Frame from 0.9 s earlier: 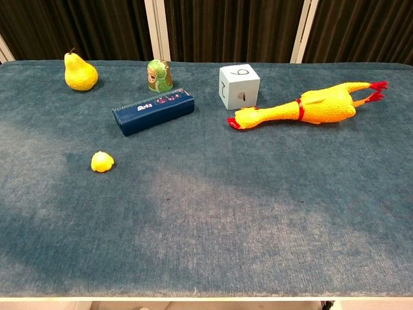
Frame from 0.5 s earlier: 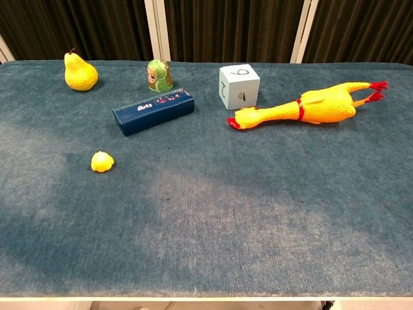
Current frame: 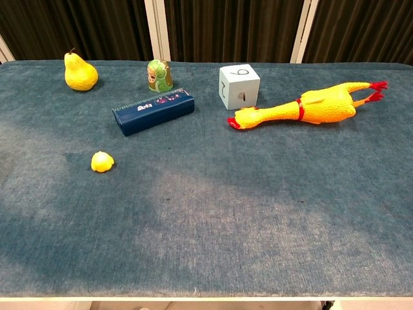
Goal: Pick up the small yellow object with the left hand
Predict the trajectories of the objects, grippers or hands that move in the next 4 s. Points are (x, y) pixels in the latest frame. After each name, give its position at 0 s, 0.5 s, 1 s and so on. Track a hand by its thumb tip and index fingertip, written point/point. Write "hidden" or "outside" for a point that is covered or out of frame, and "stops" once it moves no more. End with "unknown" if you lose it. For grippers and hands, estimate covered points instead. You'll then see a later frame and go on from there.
small yellow toy: (102, 162) (102, 162) (102, 162) (102, 162) (102, 162) (102, 162) (102, 162) (96, 153) (87, 132)
left robot hand: outside (33, 161)/(62, 107) (64, 167)/(89, 125) (89, 171)/(110, 140) (96, 171)/(113, 146) (97, 171)/(113, 149) (95, 170)/(109, 152) (89, 160)/(102, 145) (79, 139)/(94, 123)

